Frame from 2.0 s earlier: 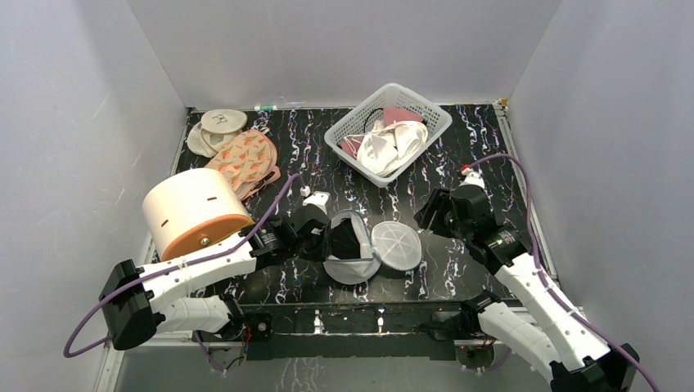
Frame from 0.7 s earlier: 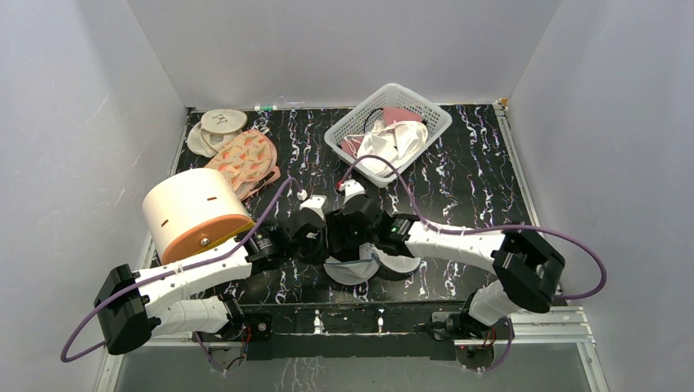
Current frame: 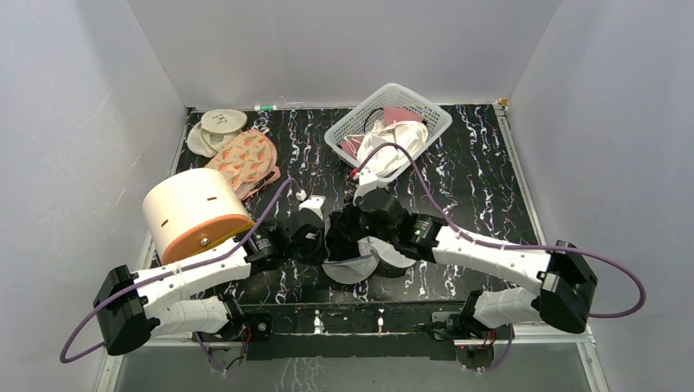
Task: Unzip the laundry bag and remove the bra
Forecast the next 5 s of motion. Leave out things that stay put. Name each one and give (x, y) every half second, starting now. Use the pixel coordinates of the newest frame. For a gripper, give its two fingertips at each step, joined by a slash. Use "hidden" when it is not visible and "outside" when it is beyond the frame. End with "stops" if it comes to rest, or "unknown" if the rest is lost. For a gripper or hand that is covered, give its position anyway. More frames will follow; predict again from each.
black bra: (343, 237) (345, 231) (346, 226) (343, 231) (343, 231) (345, 230) (344, 231) (349, 222) (369, 196) (373, 168) (379, 148)
robot's right gripper: (335, 224)/(335, 224) (339, 219)/(339, 219) (342, 215)/(345, 214) (344, 237)/(351, 234) (337, 242)/(350, 236) (333, 224)/(347, 219) (345, 228)/(348, 228) (361, 209)/(361, 209) (397, 173)/(397, 173) (388, 138)/(388, 138) (387, 108)/(398, 110)

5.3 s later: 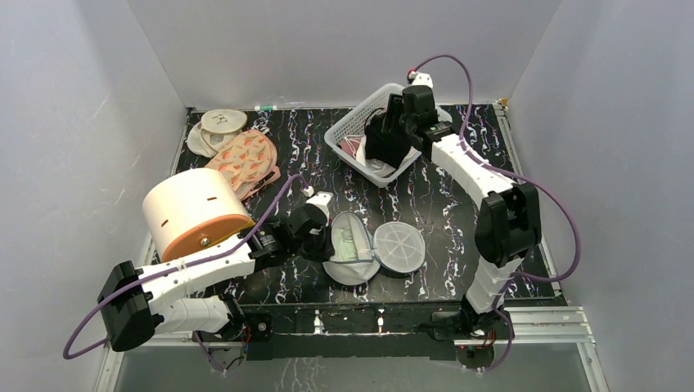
white mesh laundry bag: (373, 248) (373, 248) (373, 249) (372, 250) (371, 252) (371, 251) (372, 259) (374, 267) (375, 275) (375, 285) (372, 281)
pale green bra: (346, 245) (346, 245) (346, 246) (346, 248) (346, 250) (346, 251) (347, 256) (350, 260) (350, 265) (349, 267) (351, 243)
robot's left gripper: (335, 252)/(335, 252) (335, 252)/(335, 252) (335, 252)/(335, 252) (327, 267)/(327, 267) (328, 265)/(328, 265) (330, 263)/(330, 263) (330, 262)/(330, 262) (330, 258)/(330, 258) (331, 257)/(331, 257) (335, 252)/(335, 252) (336, 253)/(336, 253)
robot's right gripper: (386, 120)/(400, 122) (380, 180)/(397, 180) (346, 261)/(353, 259) (347, 278)/(355, 275) (340, 253)/(351, 249) (335, 247)/(343, 244) (335, 248)/(335, 248) (340, 245)/(340, 245) (341, 230)/(341, 230) (325, 265)/(325, 265) (332, 234)/(332, 234)

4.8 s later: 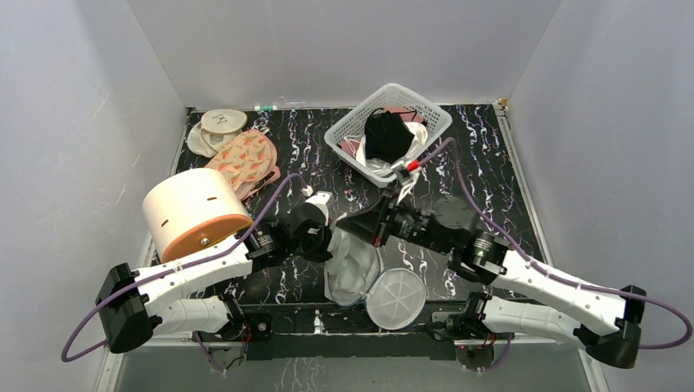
white mesh laundry bag: (375, 285) (364, 273) (338, 257) stops
pale green bra: (350, 258) (355, 220) (372, 206) (372, 175) (381, 134) (397, 132) (398, 135) (395, 133) (390, 135) (384, 138) (385, 137)
robot's left gripper: (336, 252)/(336, 252) (311, 240)/(311, 240) (303, 235)/(303, 235) (299, 232)/(310, 232) (291, 227)/(315, 228) (296, 229)/(323, 231) (310, 228)/(337, 233) (318, 231)/(344, 236) (320, 232)/(346, 236) (337, 239)/(363, 249) (367, 273)/(387, 293)
robot's right gripper: (337, 223)/(337, 223) (365, 183)/(365, 183) (382, 170)/(382, 170) (382, 129)/(382, 129) (398, 76)/(398, 76) (393, 106)/(394, 107) (392, 126)/(410, 129) (390, 134)/(412, 136) (358, 143)/(376, 148) (369, 131)/(394, 135) (409, 159)/(440, 159)

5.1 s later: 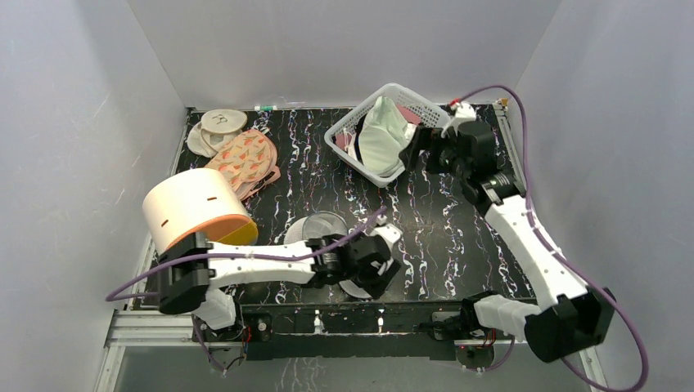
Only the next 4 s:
white mesh laundry bag: (338, 257) (338, 257) (338, 257) (359, 250) (381, 249) (375, 255) (373, 258) stops
robot's left gripper: (362, 267)/(384, 286) (383, 278)/(393, 289) (390, 281)/(395, 287) (391, 280)/(391, 280) (410, 218)/(410, 218) (359, 231)/(359, 231) (346, 253)/(346, 253) (347, 249)/(350, 249) (332, 217)/(357, 223)
robot's right gripper: (400, 153)/(429, 153) (432, 152)/(466, 155) (435, 156)/(469, 159) (452, 146)/(489, 151) (480, 142)/(518, 149) (471, 141)/(508, 148) (466, 144)/(502, 151) (459, 146)/(494, 153) (456, 147)/(491, 152)

